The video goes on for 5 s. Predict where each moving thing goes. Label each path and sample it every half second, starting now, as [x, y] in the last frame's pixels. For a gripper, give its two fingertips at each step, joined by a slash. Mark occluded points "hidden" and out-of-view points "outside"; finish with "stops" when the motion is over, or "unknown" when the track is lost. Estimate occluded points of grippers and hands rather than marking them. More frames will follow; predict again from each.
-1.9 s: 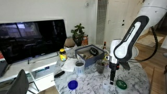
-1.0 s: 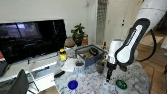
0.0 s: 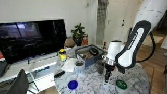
translucent plastic scoop: [107, 85] [107, 84] [106, 82] [108, 73] [110, 68] [110, 63] [110, 61] [110, 62] [109, 63] [109, 64] [108, 65]
gripper: [107, 79]/[106, 82] [106, 81]/[106, 81] [106, 80]/[106, 80] [108, 71]/[108, 71] [109, 63]/[109, 64] [109, 60]/[109, 60] [108, 57]/[108, 58] [108, 58]/[108, 58] [107, 58]/[107, 58] [107, 56]/[107, 57] [106, 57]/[107, 57]

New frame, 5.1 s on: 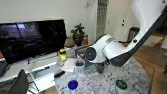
translucent plastic scoop: [108, 65] [108, 65] hidden hidden hidden hidden hidden hidden hidden hidden [103, 56]
gripper: [106, 57]/[107, 57] [105, 57]/[105, 57] [105, 55]/[105, 55] [104, 55]/[105, 55] [104, 55]/[104, 55] [102, 55]/[102, 55] [102, 54]/[102, 54] [102, 53]/[102, 54] [103, 53]/[103, 53] [102, 54]/[102, 55] [101, 56]/[101, 56]

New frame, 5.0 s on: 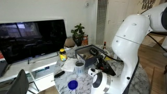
translucent plastic scoop: [103, 56] [103, 55] [104, 54] [104, 54] [104, 54] [104, 53] hidden hidden [102, 68] [102, 74] [102, 80]
gripper: [101, 56]/[101, 56] [100, 56]/[100, 56] [101, 55]/[101, 55] [101, 55]/[101, 55] [101, 55]/[101, 56] [101, 54]/[101, 54] [102, 53]/[102, 53] [103, 55]/[103, 55] [101, 60]/[101, 60] [100, 69]/[101, 69] [102, 78]/[102, 78]

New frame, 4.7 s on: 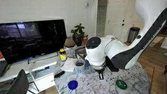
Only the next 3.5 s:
translucent plastic scoop: [102, 78] [102, 82] [101, 85] [101, 88] [100, 89] stops
gripper: [101, 74]/[101, 75] [102, 78]/[102, 78] [99, 80]/[99, 81] [100, 83]/[100, 84] [99, 84]/[99, 85] [98, 82]/[98, 86] [95, 74]/[93, 84] [95, 60]/[92, 68]

